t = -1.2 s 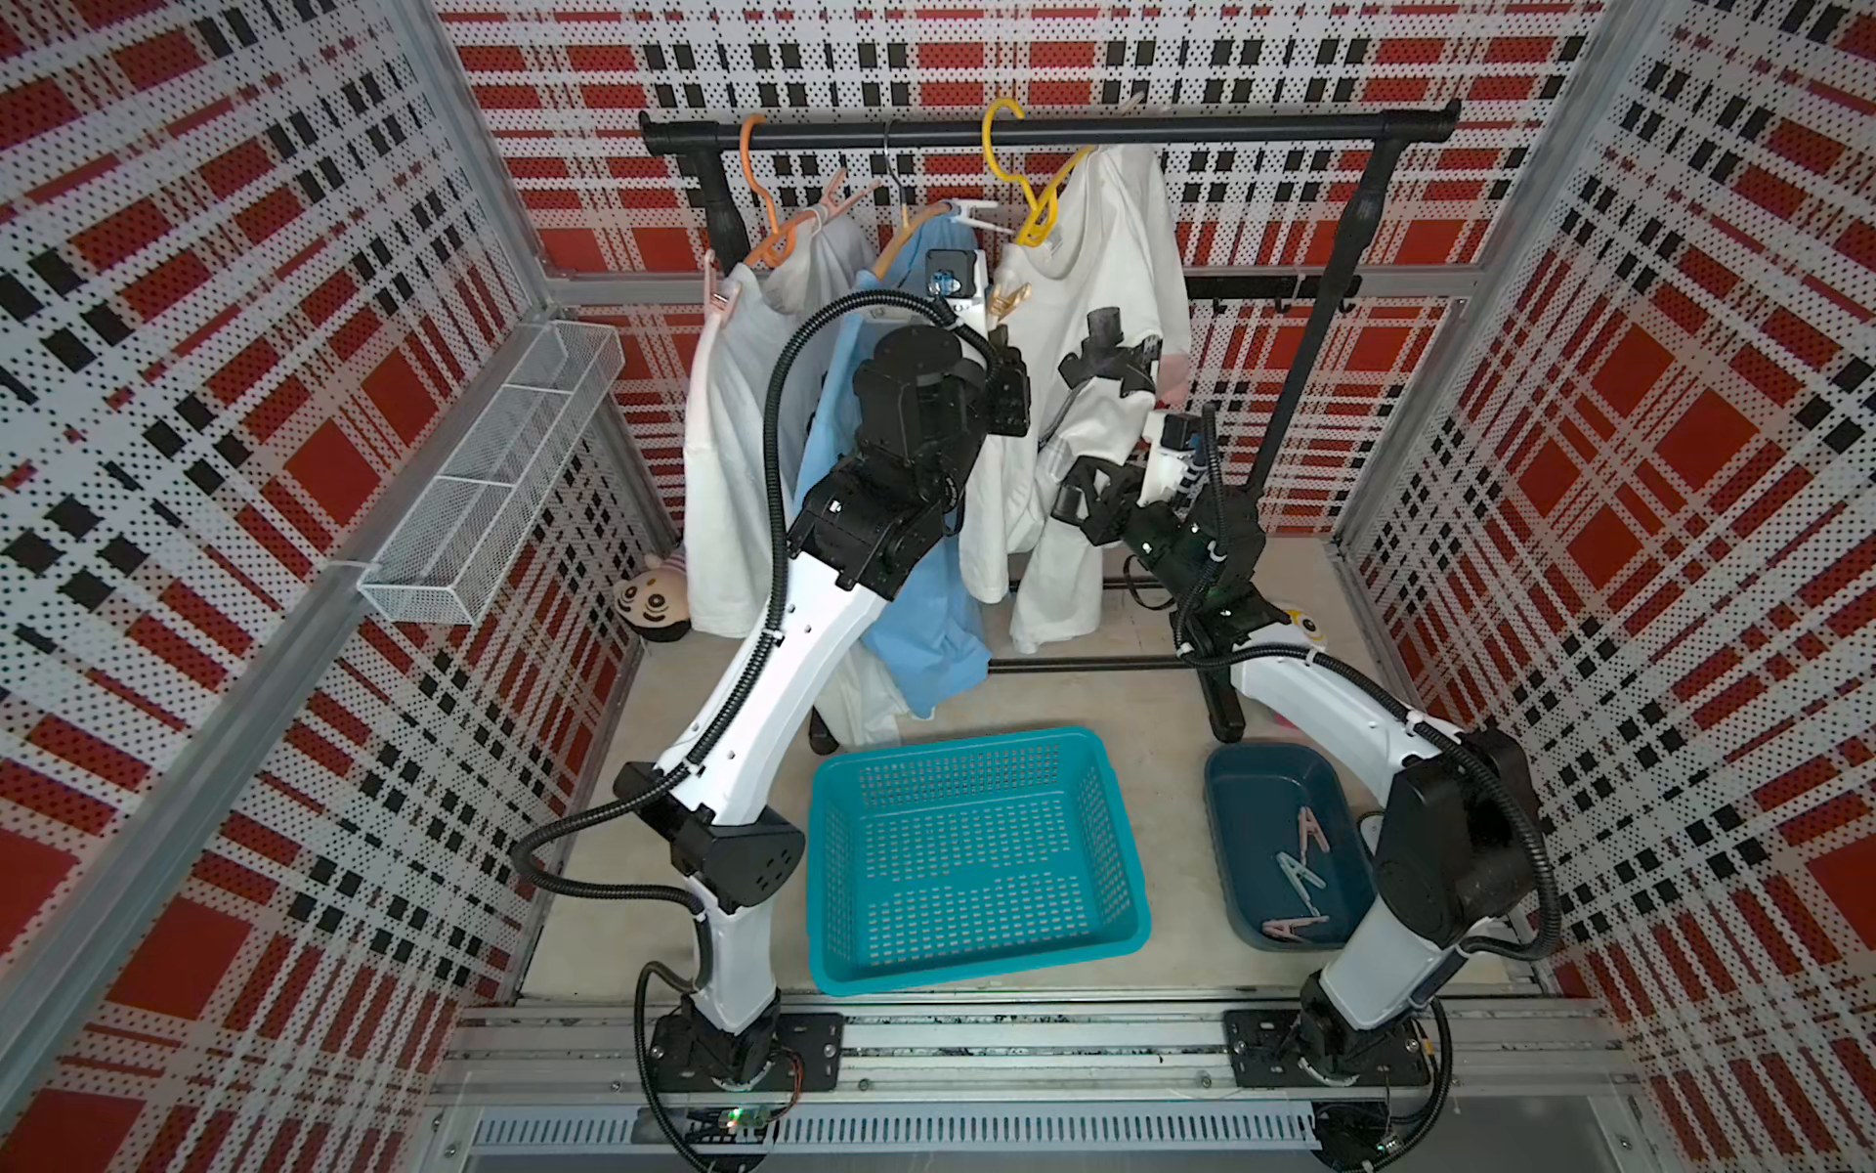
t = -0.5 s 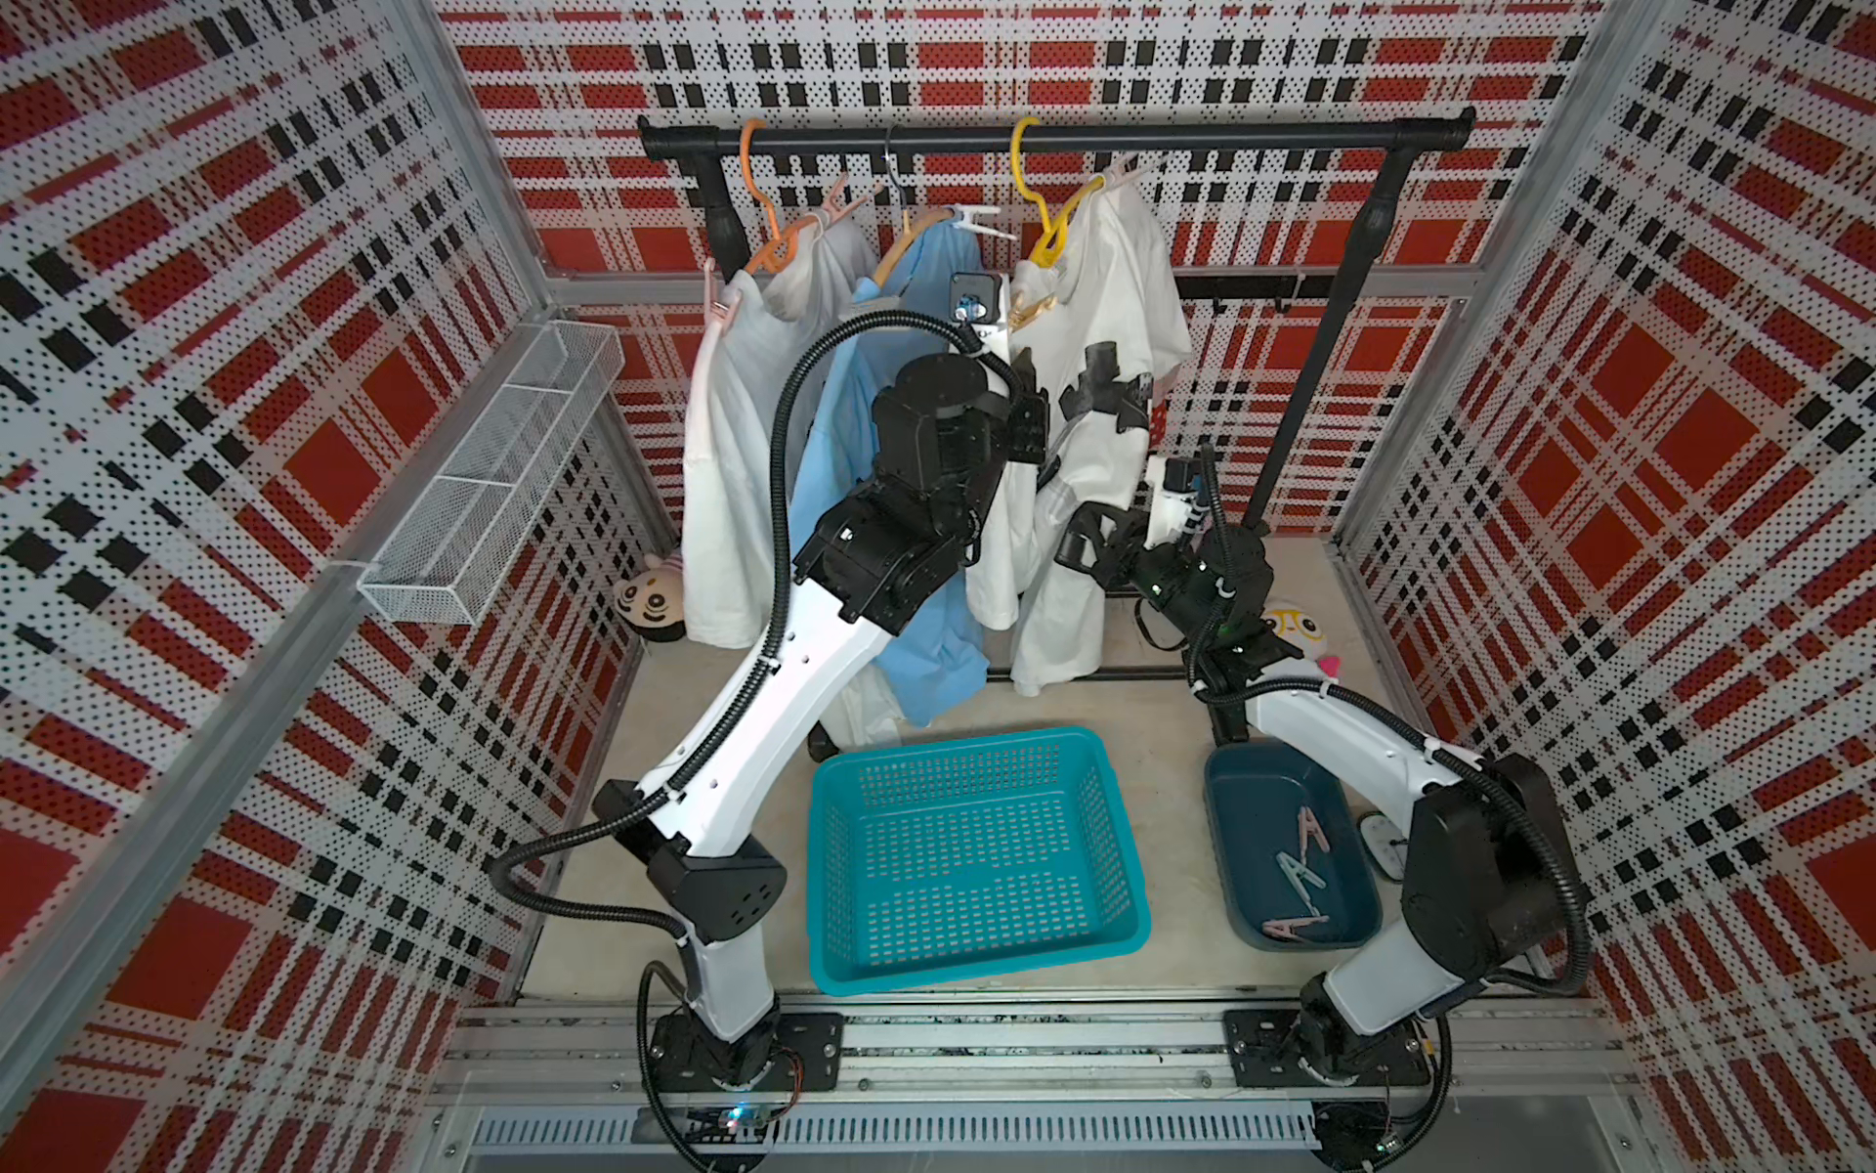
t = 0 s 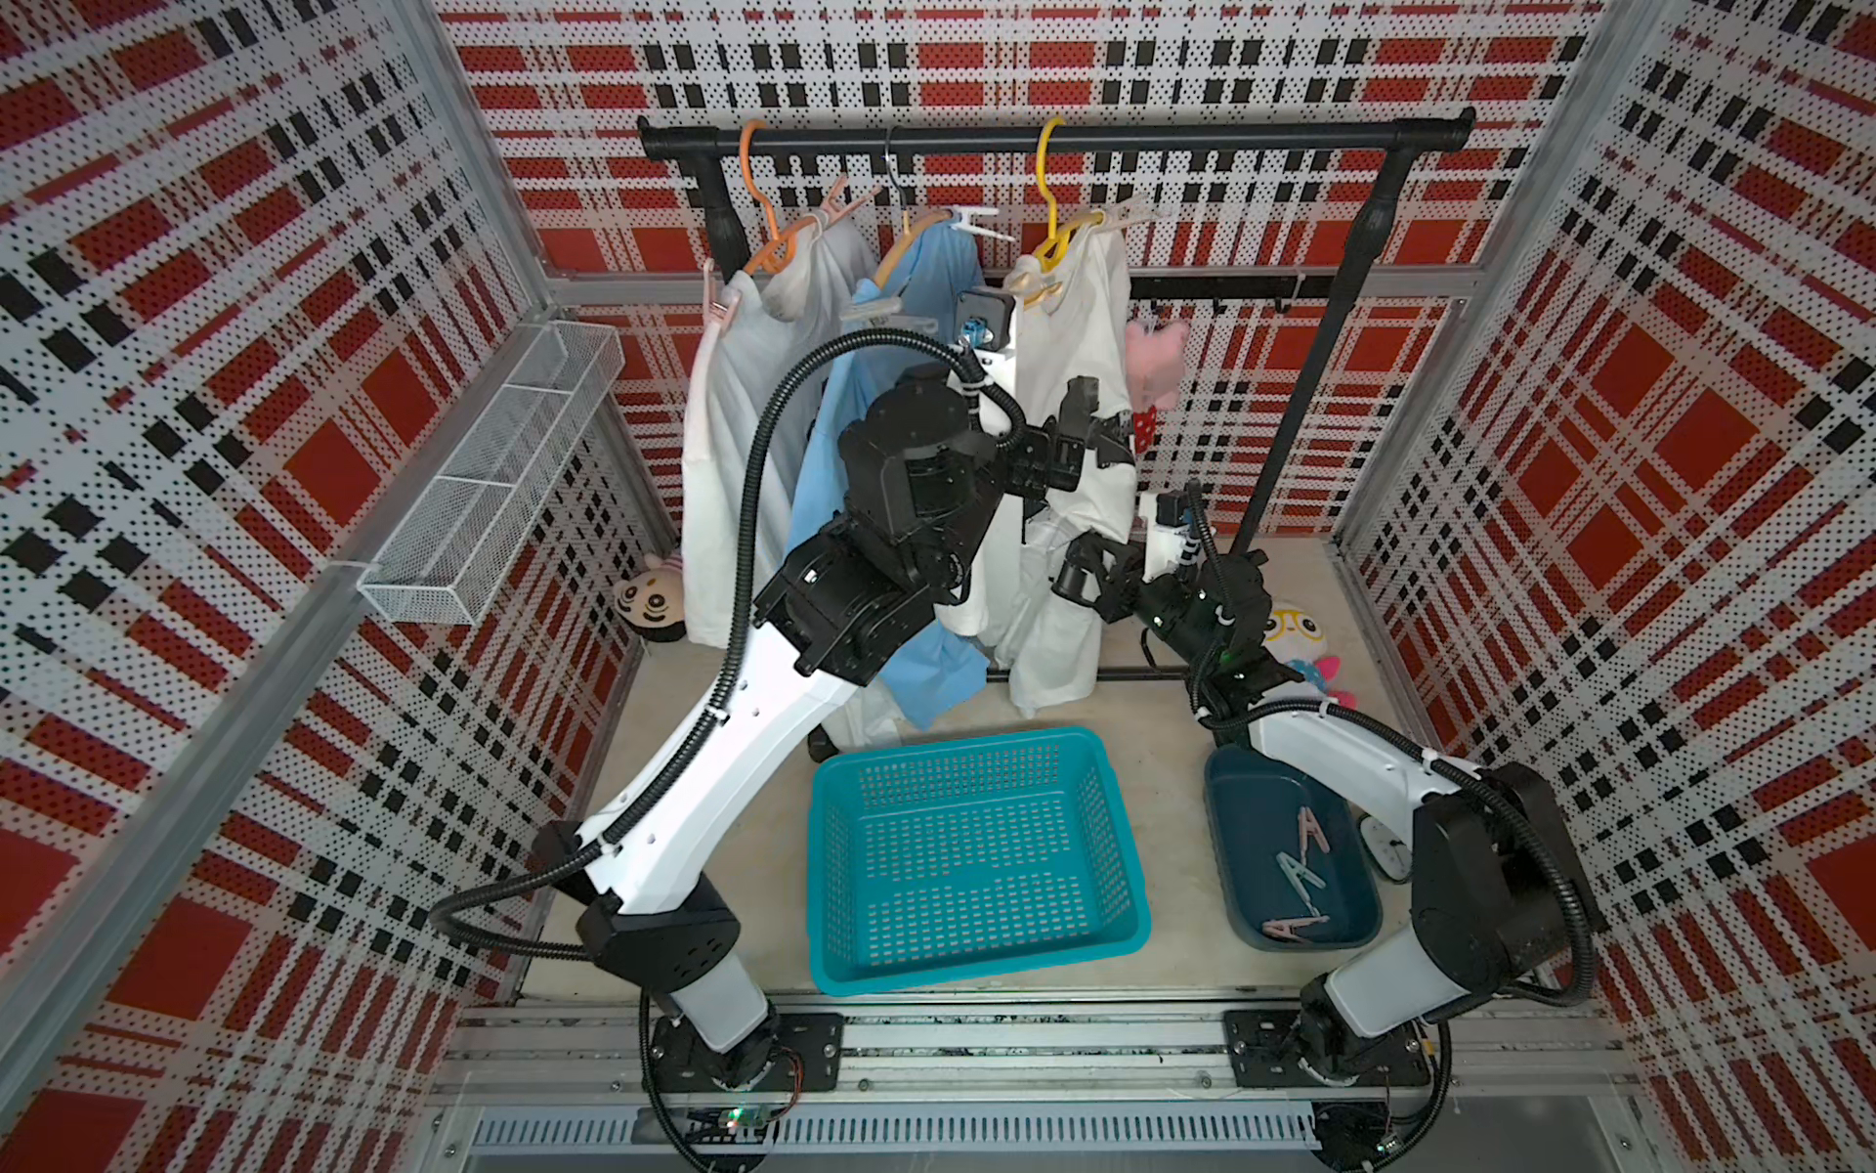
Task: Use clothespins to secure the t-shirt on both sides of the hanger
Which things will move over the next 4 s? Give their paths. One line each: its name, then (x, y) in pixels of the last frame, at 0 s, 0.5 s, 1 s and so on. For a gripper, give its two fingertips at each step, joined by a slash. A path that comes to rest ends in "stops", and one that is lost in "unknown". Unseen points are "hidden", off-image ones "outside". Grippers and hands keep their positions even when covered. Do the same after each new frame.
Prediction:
orange clothespin: (1038, 290) (994, 290) stops
robot's left gripper: (971, 357)/(1079, 380) (840, 468)/(957, 493) (749, 556)/(857, 553) (644, 687)/(738, 646) (593, 763)/(658, 698) (631, 783)/(698, 730) (653, 740)/(728, 702) (693, 721)/(767, 696) (690, 713)/(764, 686)
robot's right gripper: (1089, 532)/(1090, 531) (1083, 589)/(1106, 580) (1095, 629)/(1135, 609) (1201, 627)/(1276, 615) (1265, 675)/(1353, 692) (1267, 698)/(1350, 717) (1243, 705)/(1323, 717) (1229, 698)/(1307, 703) (1234, 676)/(1311, 684)

